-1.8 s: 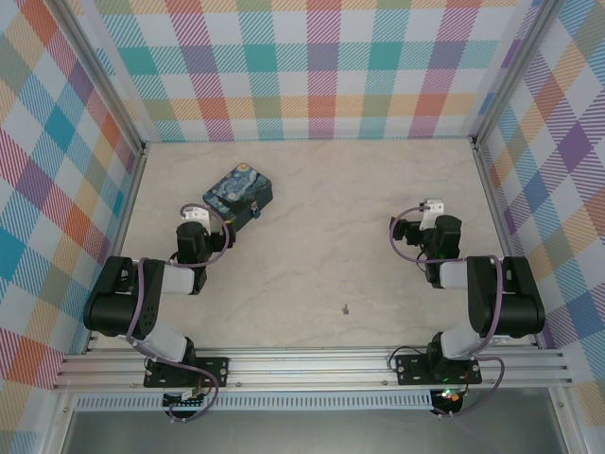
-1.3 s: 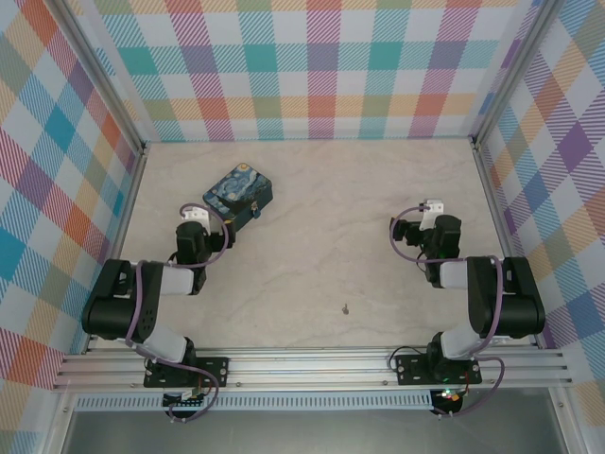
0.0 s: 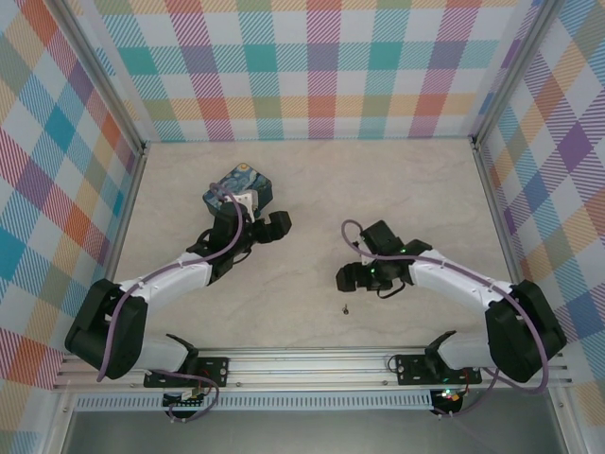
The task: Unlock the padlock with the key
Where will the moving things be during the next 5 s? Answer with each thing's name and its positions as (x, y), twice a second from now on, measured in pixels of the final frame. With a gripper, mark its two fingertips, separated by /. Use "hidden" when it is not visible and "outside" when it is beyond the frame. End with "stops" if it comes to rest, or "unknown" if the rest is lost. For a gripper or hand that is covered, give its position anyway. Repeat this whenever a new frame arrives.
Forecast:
small metal key: (345, 309) hidden hidden hidden hidden hidden (310, 220) (307, 218) stops
robot's left gripper: (261, 221)/(287, 217) (261, 219)/(287, 214) (260, 219)/(287, 214) (259, 219)/(286, 213) (262, 224)/(283, 210) (290, 221)/(296, 202) (302, 219)/(304, 204) (305, 224)/(308, 208) (307, 225)/(309, 210) (308, 223)/(309, 213) (308, 220)/(308, 216)
robot's right gripper: (341, 285)/(363, 284) (342, 310)/(355, 308) (343, 310)/(350, 309) (345, 307)/(346, 307) (340, 261)/(340, 260) (321, 220)/(321, 219) (311, 222)/(311, 221) (309, 219)/(309, 218) (306, 221)/(306, 220) stops

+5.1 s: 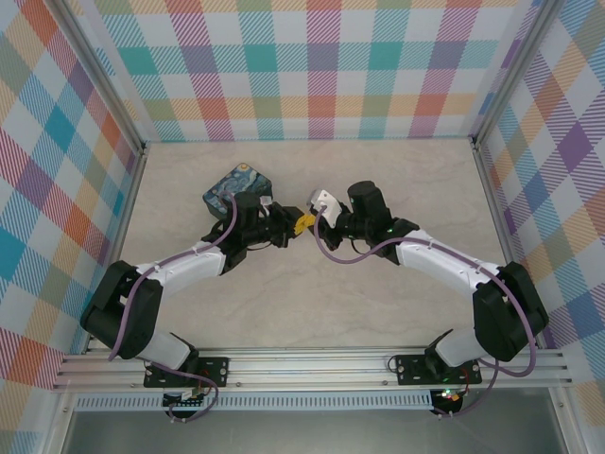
small metal key: (304, 220) hidden hidden hidden (320, 198) (320, 198) (320, 198) (321, 202) (322, 210) (324, 218) (323, 218)
robot's left gripper: (308, 220)/(308, 217) (308, 219)/(308, 218) (303, 198)/(303, 198) (314, 188)/(314, 188) (317, 185)/(317, 185) (321, 187)/(322, 187) (322, 187)/(322, 187) (310, 183)/(321, 190) (312, 195)/(321, 206) (322, 207)/(326, 212) (323, 206)/(323, 206)
robot's right gripper: (306, 224)/(307, 223) (309, 223)/(309, 221) (322, 220)/(330, 209) (326, 204)/(333, 197) (326, 200)/(327, 195) (322, 201)/(322, 198) (320, 200)/(319, 198) (321, 204)/(321, 204) (325, 214)/(326, 213) (324, 218)/(324, 218) (326, 221)/(327, 215)

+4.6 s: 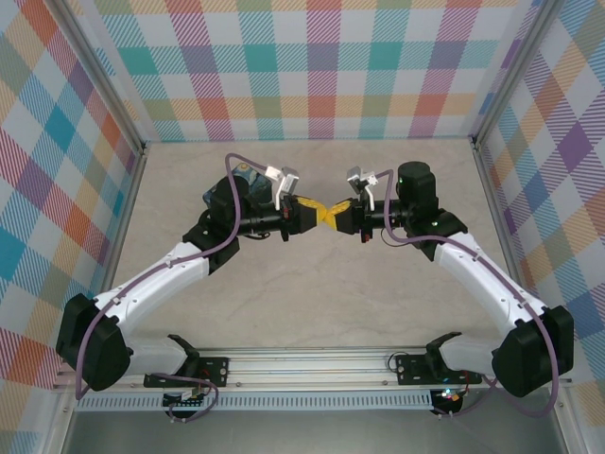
small metal key: (324, 220) (322, 217) (320, 214) (320, 212) (320, 210) (321, 208) (322, 206) (322, 204) (322, 202) (322, 205) (328, 215)
robot's left gripper: (324, 208)/(325, 211) (323, 203)/(323, 204) (323, 201)/(323, 202) (323, 201)/(323, 201) (322, 199)/(322, 199) (321, 199)/(321, 199) (322, 197)/(322, 197) (323, 195)/(323, 195) (323, 194)/(323, 195) (307, 189)/(316, 196) (256, 176)/(288, 176)
robot's right gripper: (324, 219)/(324, 218) (325, 221)/(326, 214) (321, 216)/(322, 211) (321, 214)/(321, 210) (321, 211)/(321, 209) (322, 210)/(322, 207) (322, 206)/(322, 202) (322, 205)/(322, 202) (322, 203)/(322, 203) (325, 209)/(325, 209) (331, 221)/(331, 220)

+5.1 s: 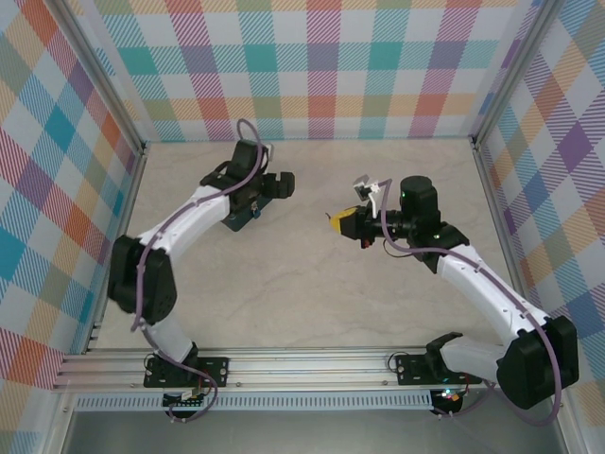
small metal key: (329, 217) (334, 220) (334, 222) (338, 221) (366, 215) (369, 217) (372, 220) stops
blue Starry Night tin box: (238, 197) (238, 197) (239, 198) (260, 202) (297, 215) (301, 217) (306, 220) (309, 222) (311, 221) stops
small blue padlock: (256, 213) (256, 213) (256, 213) (263, 225) (288, 238) hidden hidden hidden hidden hidden hidden
robot's left gripper: (253, 179)/(286, 181) (257, 176)/(288, 181) (258, 186)/(288, 191) (278, 203)/(309, 210) (309, 222)/(340, 230) (316, 223)/(347, 231) (276, 246)/(303, 251) (289, 240)/(309, 246) (290, 238)/(305, 240) stops
robot's right gripper: (332, 221)/(332, 221) (336, 225)/(336, 225) (336, 227)/(337, 227) (342, 225)/(342, 225) (369, 218)/(369, 218) (379, 221)/(379, 220) (375, 225)/(375, 225) stops

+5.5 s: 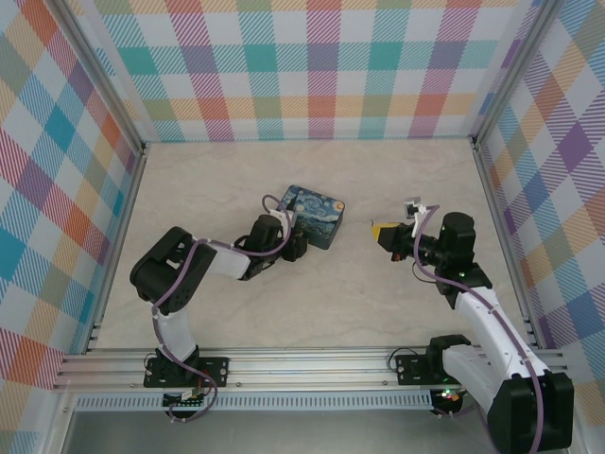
small metal key: (372, 225) (372, 224) (372, 224) (372, 224) (372, 224) (362, 239) (344, 263) (334, 263) (326, 250) (323, 246) (322, 246)
robot's left gripper: (293, 238)/(304, 241) (298, 235)/(308, 237) (303, 235)/(312, 237) (305, 235)/(315, 236) (305, 234)/(312, 235) (307, 234)/(313, 234) (312, 239)/(316, 237) (314, 241)/(318, 239) stops
robot's right gripper: (373, 228)/(373, 228) (373, 228)/(373, 228) (373, 228)/(373, 228) (373, 228)/(373, 228) (373, 228)/(373, 228) (366, 239)/(366, 239) (344, 268)/(345, 268) (334, 264)/(334, 264) (327, 252)/(328, 252) stops

